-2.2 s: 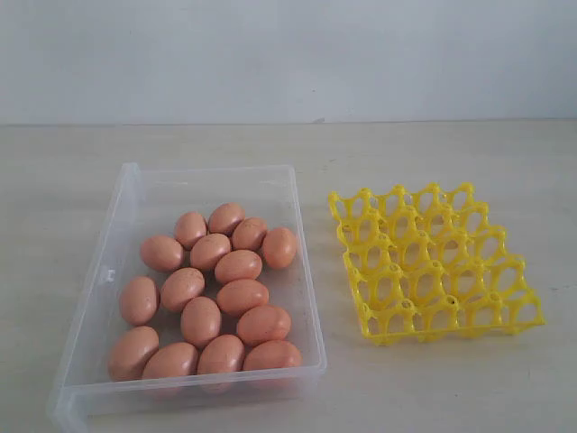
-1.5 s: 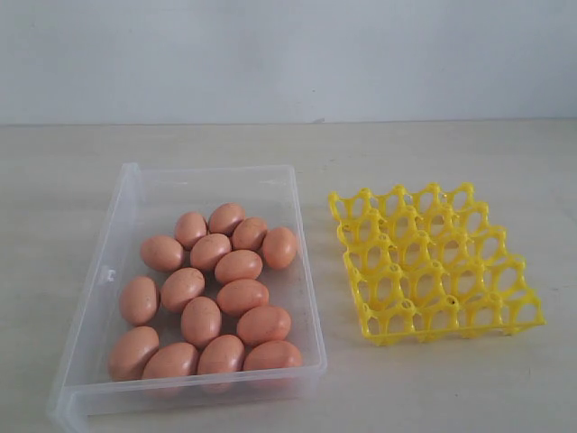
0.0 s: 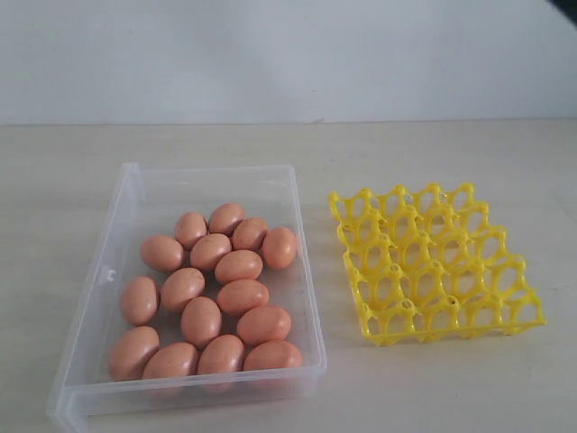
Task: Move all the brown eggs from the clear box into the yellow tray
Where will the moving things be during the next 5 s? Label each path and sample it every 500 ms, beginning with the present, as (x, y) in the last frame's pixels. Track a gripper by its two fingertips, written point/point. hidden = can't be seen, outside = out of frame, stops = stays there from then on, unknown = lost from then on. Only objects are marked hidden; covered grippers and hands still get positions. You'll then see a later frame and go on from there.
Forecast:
brown egg: (238, 268) (238, 268) (238, 268) (238, 268) (238, 268) hidden hidden hidden (236, 272) hidden (228, 279)
robot's right gripper: outside (421, 62)/(421, 62) (286, 219)/(317, 202) (251, 200)/(286, 197) (229, 218)/(262, 210) (231, 306)/(235, 269) (218, 318)/(217, 280) (240, 319)/(239, 281) (252, 292)/(259, 240) (242, 295)/(252, 243) (248, 313)/(257, 263)

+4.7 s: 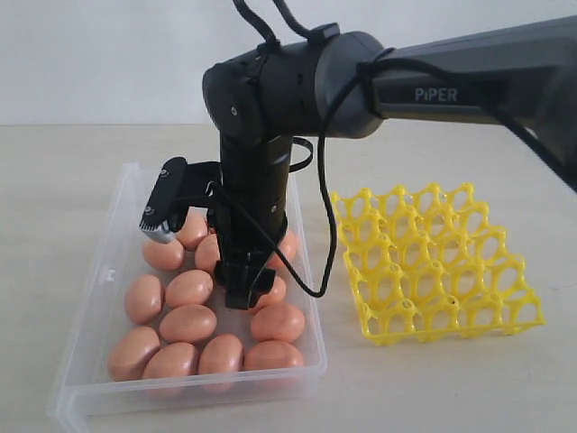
brown egg: hidden hidden hidden hidden hidden hidden hidden hidden (271, 208) (254, 214) (252, 215)
brown egg: hidden (228, 279) (228, 278) (228, 276) (237, 268) (251, 254) (265, 240) (271, 234) (265, 235) (246, 241) (243, 241)
clear plastic box: (196, 290) (196, 290) (197, 290) (198, 290) (207, 289) (220, 287) (234, 284) (240, 283) (235, 285) (214, 292) (211, 293)
robot's right gripper: (244, 300)/(253, 248) (255, 314)/(265, 265) (255, 322)/(265, 272) (255, 331)/(262, 290) (295, 314)/(300, 255) (255, 274)/(291, 222) (277, 229)/(331, 202) (278, 218)/(331, 191) (301, 206)/(313, 200) (268, 216)/(299, 206) (241, 219)/(275, 213)

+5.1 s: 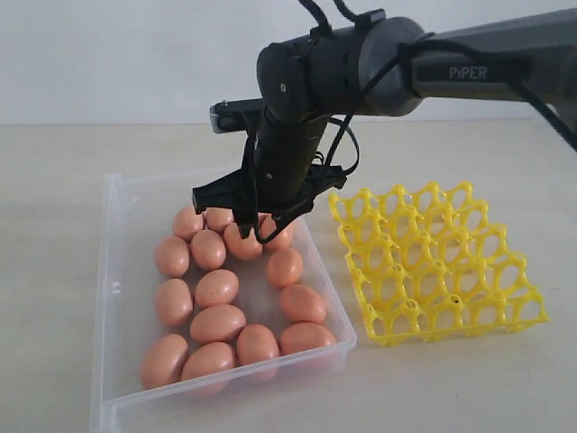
brown egg: (252, 215) (252, 215) hidden hidden hidden hidden hidden hidden (231, 183) (278, 154) (307, 151)
clear plastic box: (211, 293) (211, 293) (220, 291) (230, 288) (234, 287) (234, 287) (234, 287) (234, 287) (234, 279) stops
robot's right gripper: (243, 230)/(276, 223) (252, 224)/(284, 218) (252, 221)/(296, 213) (262, 222)/(307, 216) (264, 221)/(304, 216) (267, 228)/(303, 223) (266, 226)/(302, 222) (258, 214)/(288, 206) (214, 184)/(242, 175) (241, 171)/(271, 158) (356, 147)/(388, 145)

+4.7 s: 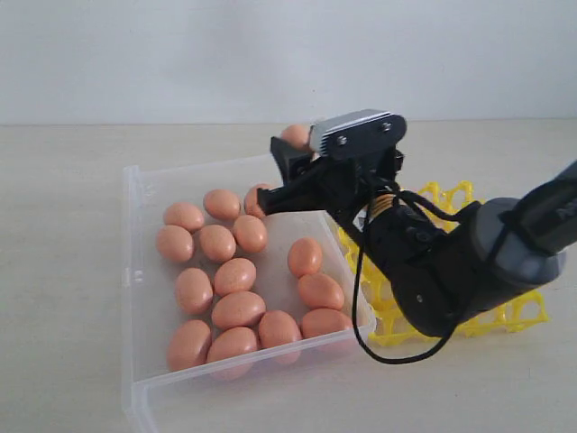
brown egg: (297, 143) (314, 157) (331, 172) (348, 187) (352, 191) (356, 194) (361, 194) (366, 192) stops
robot's right gripper: (279, 143)/(313, 134) (356, 165)/(386, 158) (332, 178)/(352, 163) (333, 192)/(353, 174) (339, 201)/(359, 185) (340, 198)/(360, 184) (338, 199)/(365, 180) (340, 197)/(372, 175) (342, 187)/(375, 164) (333, 168)/(367, 143) (291, 193)/(319, 160)

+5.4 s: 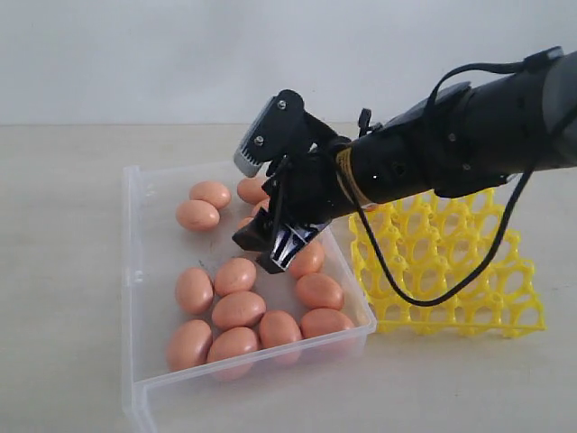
brown egg: (257, 235) (257, 235) (257, 235) (257, 235) (257, 235) (257, 235) (256, 237) (255, 238) (256, 236) hidden (212, 140)
clear plastic box: (234, 279) (234, 279) (234, 279) (234, 279) (234, 279) (234, 279) (234, 279) (234, 279) (232, 277) (224, 268) (217, 260)
robot's right gripper: (240, 237)/(265, 191) (200, 217)/(208, 178) (257, 125)/(258, 125) (260, 226)/(297, 201) (240, 234)/(275, 207) (236, 238)/(270, 211) (231, 245)/(265, 217) (236, 258)/(269, 229) (232, 239)/(253, 220) (174, 187)/(198, 170) (186, 119)/(219, 111)

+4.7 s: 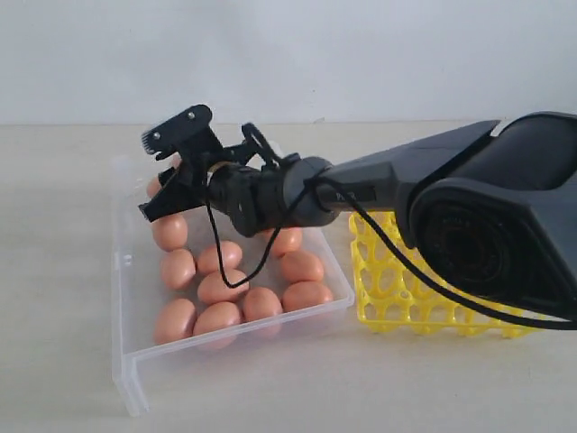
brown egg: (183, 166) (232, 123) (385, 141) (397, 153) (410, 165) (412, 174) (412, 182) (412, 186) (409, 188) (406, 192) (407, 192)
robot's right gripper: (167, 177)/(193, 161) (208, 120)/(242, 112) (358, 143)/(384, 132) (405, 166)/(424, 155) (386, 169)/(405, 159) (386, 184)/(405, 176) (389, 186)/(408, 177) (389, 186)/(408, 177) (384, 190)/(409, 178) (384, 184)/(410, 171) (389, 140)/(403, 133)

